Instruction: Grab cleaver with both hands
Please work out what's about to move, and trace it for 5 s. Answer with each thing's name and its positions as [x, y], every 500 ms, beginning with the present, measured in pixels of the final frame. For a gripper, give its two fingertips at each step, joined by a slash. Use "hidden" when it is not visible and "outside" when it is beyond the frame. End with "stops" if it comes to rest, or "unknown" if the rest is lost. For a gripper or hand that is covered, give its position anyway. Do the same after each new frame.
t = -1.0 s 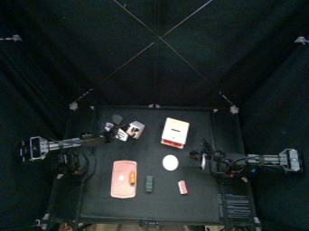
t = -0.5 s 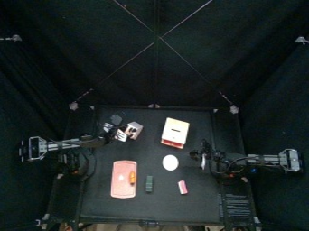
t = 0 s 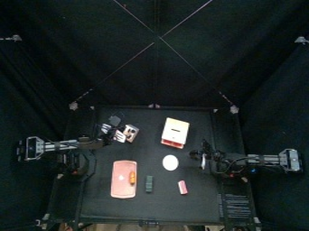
wooden toy cleaver: [127, 129] [125, 128] [124, 128] [118, 131] [122, 145] [128, 157] [136, 167] stops
robot's left gripper: [122, 126]/[127, 129] [122, 125]/[127, 128] [121, 125]/[126, 128] [112, 126]/[118, 129] [115, 138]/[118, 143] [127, 158]/[128, 165] [131, 163]/[130, 170] [127, 161]/[125, 168] [125, 163]/[123, 170] [125, 161]/[123, 168] [124, 161]/[123, 168]
robot's right gripper: [186, 155]/[186, 155] [186, 155]/[186, 155] [186, 155]/[186, 155] [186, 155]/[186, 155] [186, 155]/[186, 155] [185, 155]/[185, 155] [177, 164]/[177, 164] [163, 171]/[163, 171] stops

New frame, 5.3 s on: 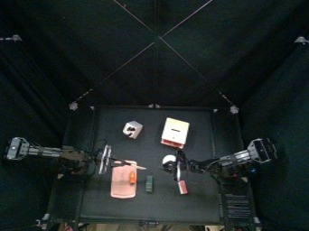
robot's right gripper: [161, 168]/[161, 168] [159, 163]/[159, 163] [157, 162]/[157, 162] [156, 166]/[157, 155] [151, 171]/[151, 159] [147, 172]/[147, 161] [144, 171]/[145, 160] [143, 171]/[144, 160] [142, 168]/[143, 164] [143, 168]/[143, 167] [144, 169]/[144, 168]

